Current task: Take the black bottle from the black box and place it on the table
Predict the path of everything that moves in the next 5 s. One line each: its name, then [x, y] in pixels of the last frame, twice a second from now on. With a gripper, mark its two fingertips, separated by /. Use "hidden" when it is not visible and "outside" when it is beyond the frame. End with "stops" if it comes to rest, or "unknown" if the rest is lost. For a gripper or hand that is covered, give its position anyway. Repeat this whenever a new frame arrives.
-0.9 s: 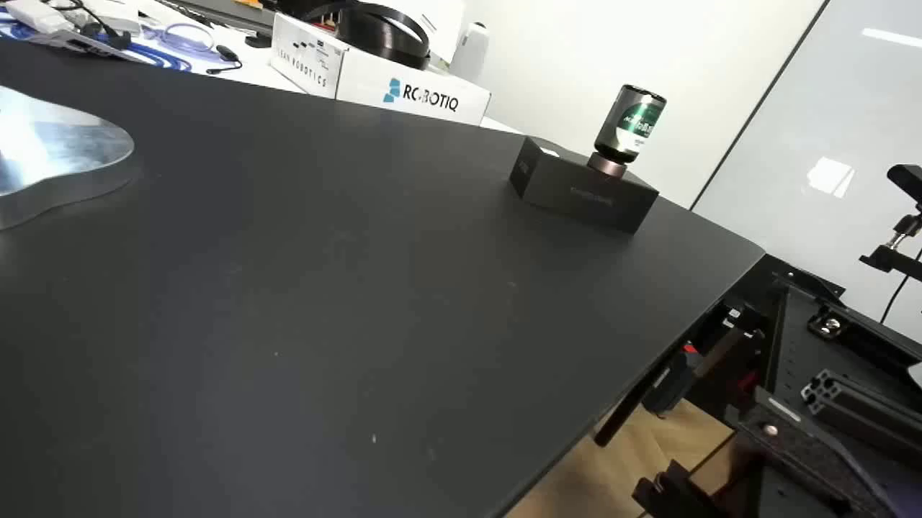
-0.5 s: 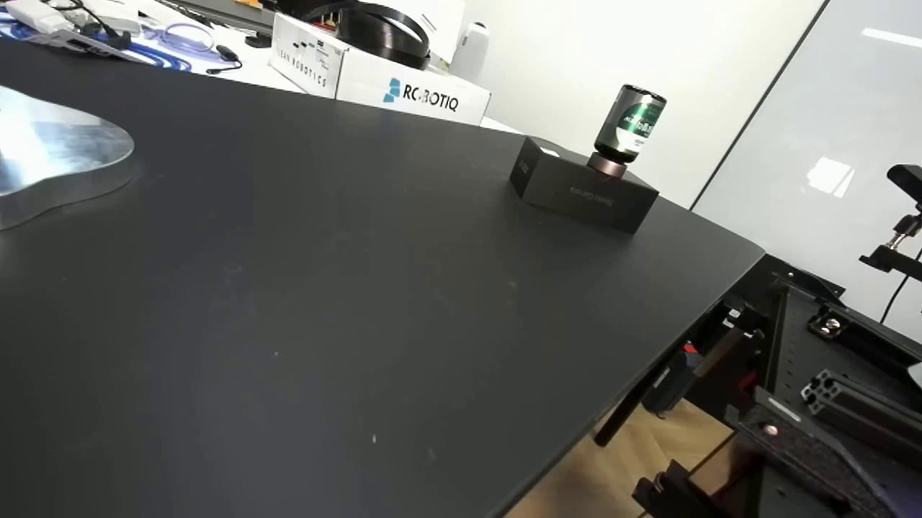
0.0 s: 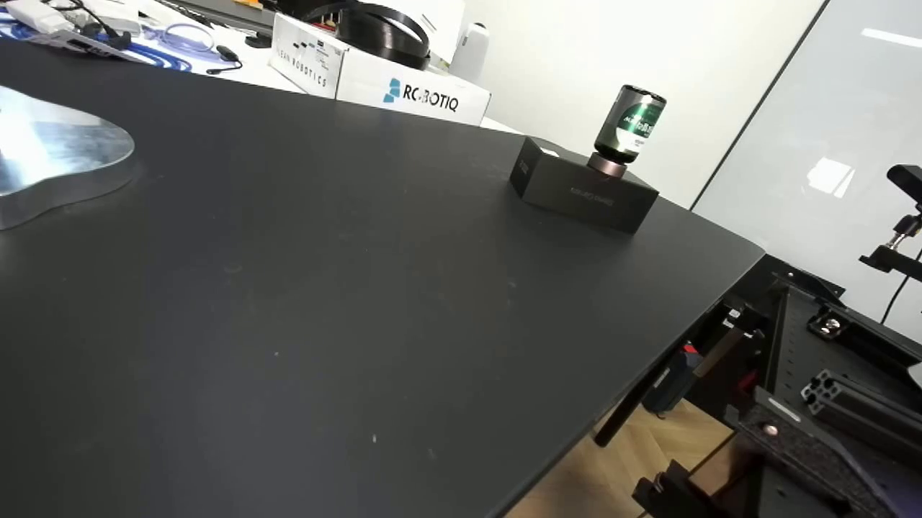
gripper: outside outside [715, 20]/outside [688, 54]/[636, 35] [681, 84]/[628, 68] [687, 99]/[634, 85] [674, 103]/[624, 84] [669, 106]/[620, 85] [665, 101]/[616, 79] [665, 103]/[616, 81] [664, 112]/[616, 91]

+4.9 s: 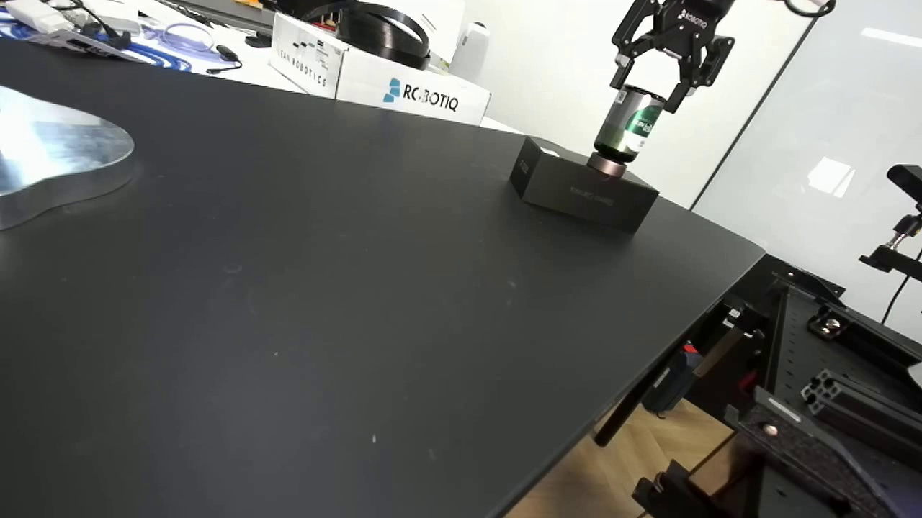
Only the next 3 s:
black bottle with green label: [628, 128] [628, 128] [628, 128] [631, 100] [634, 76] [624, 88] [610, 130]
gripper: [665, 111]/[616, 90] [659, 119]/[611, 98] [648, 122]/[614, 108] [651, 94]/[619, 77] [658, 67]/[627, 47] [647, 77]/[617, 61] [627, 133]/[598, 121]

